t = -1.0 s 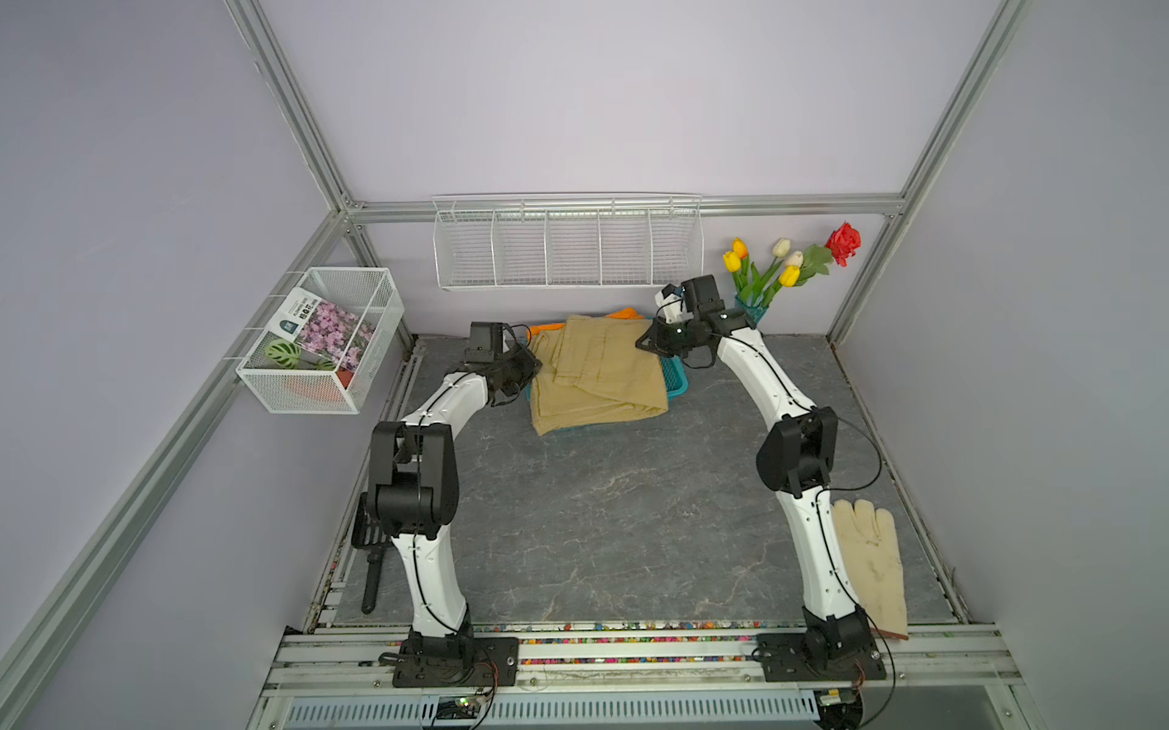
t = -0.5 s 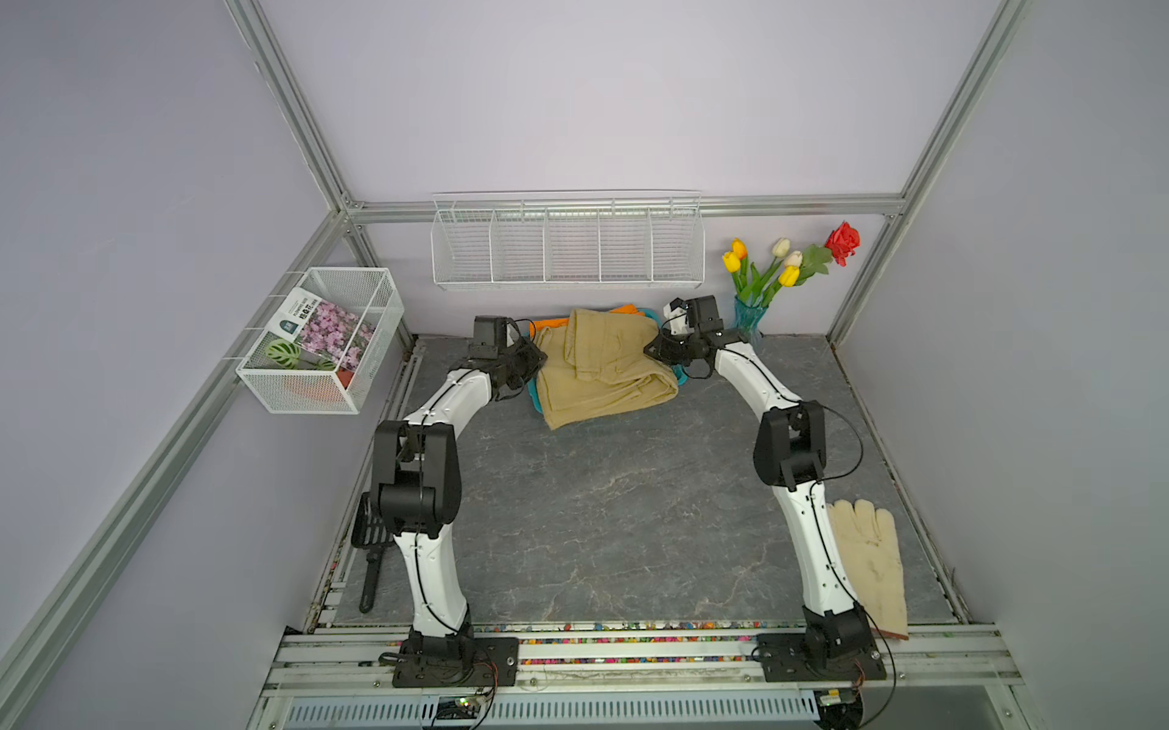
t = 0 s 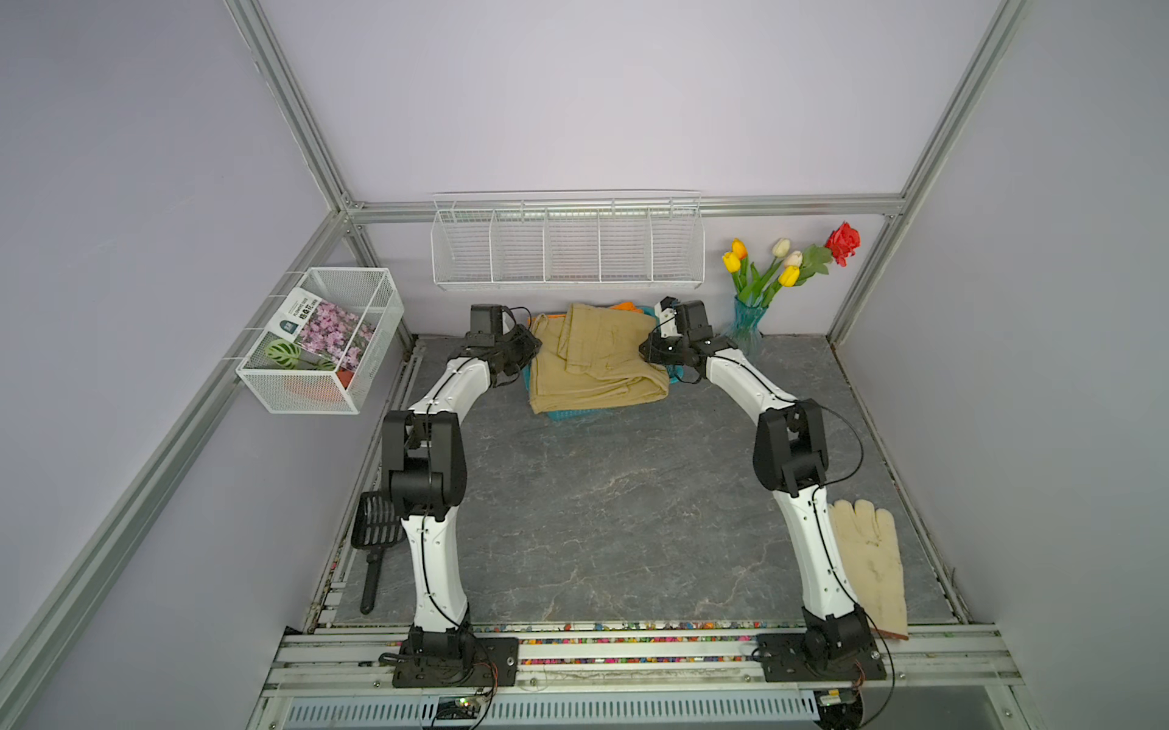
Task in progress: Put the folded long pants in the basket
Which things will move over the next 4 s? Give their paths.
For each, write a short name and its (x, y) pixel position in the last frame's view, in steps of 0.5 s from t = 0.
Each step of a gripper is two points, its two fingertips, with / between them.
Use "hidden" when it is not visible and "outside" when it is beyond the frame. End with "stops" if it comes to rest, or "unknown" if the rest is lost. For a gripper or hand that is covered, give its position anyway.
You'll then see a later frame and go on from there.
folded khaki long pants: (595, 360) (602, 382) (605, 395) (608, 380) (614, 365) (616, 381) stops
teal plastic basket: (603, 363) (609, 377) (617, 398) stops
folded orange cloth: (597, 354) (603, 374) (612, 394) stops
robot's left gripper: (538, 345)/(540, 343) (544, 388)/(546, 386) (541, 347)/(543, 345) (547, 372)/(549, 370) (545, 338)/(547, 336) (555, 386)/(556, 384) (543, 390)/(558, 375) (436, 375)/(478, 348) (412, 453)/(456, 429)
robot's right gripper: (641, 344)/(644, 345) (660, 392)/(663, 392) (665, 355)/(668, 356) (664, 377)/(667, 378) (682, 348)/(685, 349) (668, 379)/(671, 380) (669, 374)/(683, 377) (753, 373)/(795, 382) (776, 464)/(819, 468)

